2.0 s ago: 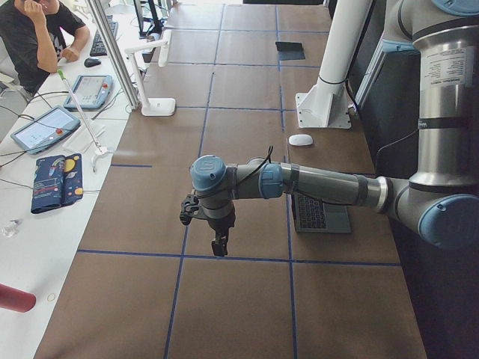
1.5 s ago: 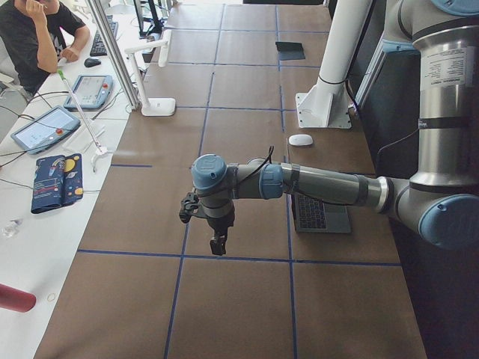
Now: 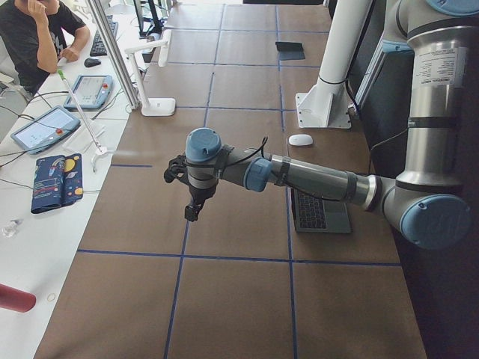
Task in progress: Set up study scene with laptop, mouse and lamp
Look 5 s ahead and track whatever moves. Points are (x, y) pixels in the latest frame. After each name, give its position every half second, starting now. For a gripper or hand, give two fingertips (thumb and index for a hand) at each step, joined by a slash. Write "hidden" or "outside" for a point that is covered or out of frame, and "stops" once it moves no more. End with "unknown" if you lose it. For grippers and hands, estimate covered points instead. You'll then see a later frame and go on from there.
gray laptop: (319, 200) (319, 200) (319, 200) (319, 200) (319, 200) (319, 197) (318, 194) (318, 191) (297, 176) (275, 161) (249, 142)
human hand on the left: (42, 5)/(37, 2) (42, 5)/(37, 2) (42, 5)/(36, 2) (41, 6)/(36, 2) (40, 6)/(35, 2) (44, 8)/(43, 6) (48, 9)/(51, 10) (52, 11)/(59, 13) (42, 12)/(49, 12) (31, 13)/(39, 11) (24, 13)/(32, 10)
robot's left gripper: (196, 220)/(210, 198) (205, 187)/(222, 170) (237, 161)/(256, 147) (255, 159)/(278, 151) (265, 166)/(288, 159) (275, 175)/(296, 167) (280, 178)/(296, 171) (286, 166)/(288, 166) (278, 147)/(279, 147) (254, 127)/(255, 127) (222, 106)/(223, 106)

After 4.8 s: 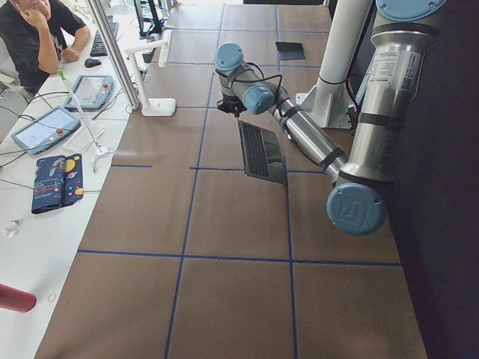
gray laptop: (261, 151) (225, 125) (211, 112) (207, 107) (202, 105) (195, 109) (191, 111) stops
human hand on the left: (24, 13)/(32, 10) (24, 13)/(32, 10) (24, 13)/(32, 10) (24, 13)/(32, 10) (24, 13)/(32, 10) (24, 13)/(32, 10) (24, 13)/(32, 10) (24, 13)/(32, 10) (24, 13)/(32, 10) (26, 12)/(36, 7) (30, 9)/(42, 2)
robot's left gripper: (233, 113)/(235, 113) (200, 88)/(201, 88) (189, 68)/(190, 68) (184, 68)/(185, 68) (183, 71)/(184, 71) (179, 80)/(187, 80) (183, 88)/(199, 89) (198, 100)/(214, 100) (199, 120)/(220, 119) (192, 153)/(217, 150) (202, 215)/(225, 201)

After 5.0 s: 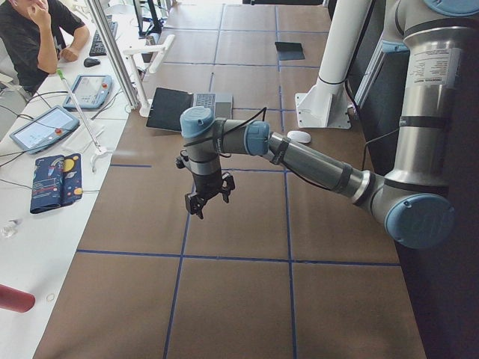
black mouse pad: (290, 51) (290, 51) (290, 51) (290, 51) (290, 51) (290, 50) (279, 55) (261, 63) (244, 71) (227, 76) (220, 77)
robot's left gripper: (202, 215)/(225, 201) (212, 234)/(233, 216) (212, 234)/(234, 216) (213, 232)/(234, 214) (216, 232)/(237, 213) stops
robot's right gripper: (253, 5)/outside (265, 15)/(264, 10) (271, 29)/(270, 26) (277, 37)/(276, 34) (281, 44)/(280, 40) (281, 45)/(281, 44) (280, 42)/(280, 42) (261, 49)/(261, 49) (236, 60)/(236, 60) (214, 67)/(214, 67) (207, 65)/(207, 64)

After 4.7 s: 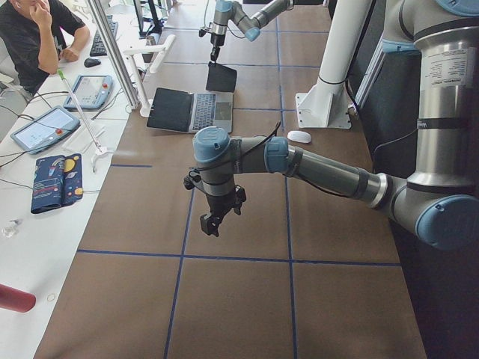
robot's left gripper: (217, 234)/(237, 214) (217, 233)/(237, 213) (213, 212)/(232, 193) (221, 177)/(236, 161) (239, 154)/(249, 138) (272, 144)/(279, 131) (300, 137)/(304, 124) (302, 137)/(305, 124) (301, 139)/(304, 127) stops
robot's right gripper: (210, 66)/(210, 66) (206, 66)/(207, 64) (208, 64)/(211, 58) (218, 51)/(219, 44) (234, 26)/(231, 19) (250, 7)/(245, 1) (258, 3)/outside stops

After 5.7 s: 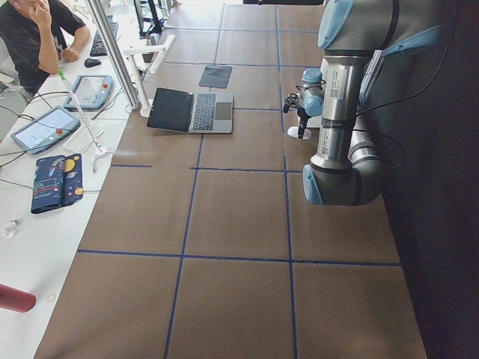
white computer mouse: (299, 132) (281, 122) (263, 111) (246, 94) (232, 82) (225, 80) (217, 78) stops
robot's left gripper: (300, 137)/(303, 129) (284, 129)/(286, 120) (262, 113)/(264, 105) (244, 96)/(245, 89) (231, 81)/(232, 75) (222, 74)/(221, 67) (218, 71)/(216, 61) (221, 69)/(220, 57) (224, 81)/(226, 70) (232, 100)/(237, 89) (235, 110)/(242, 98)

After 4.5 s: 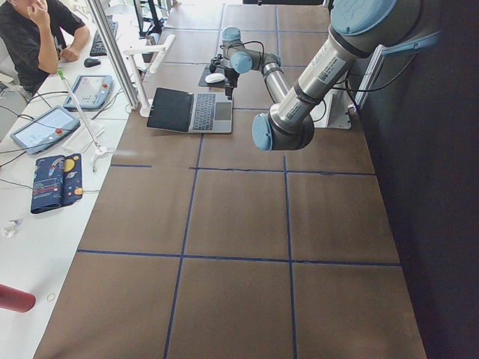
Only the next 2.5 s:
robot's left gripper: (232, 100)/(237, 89) (235, 110)/(242, 98) (227, 136)/(238, 124) (219, 194)/(231, 175) (242, 254)/(247, 228) (243, 258)/(247, 231)

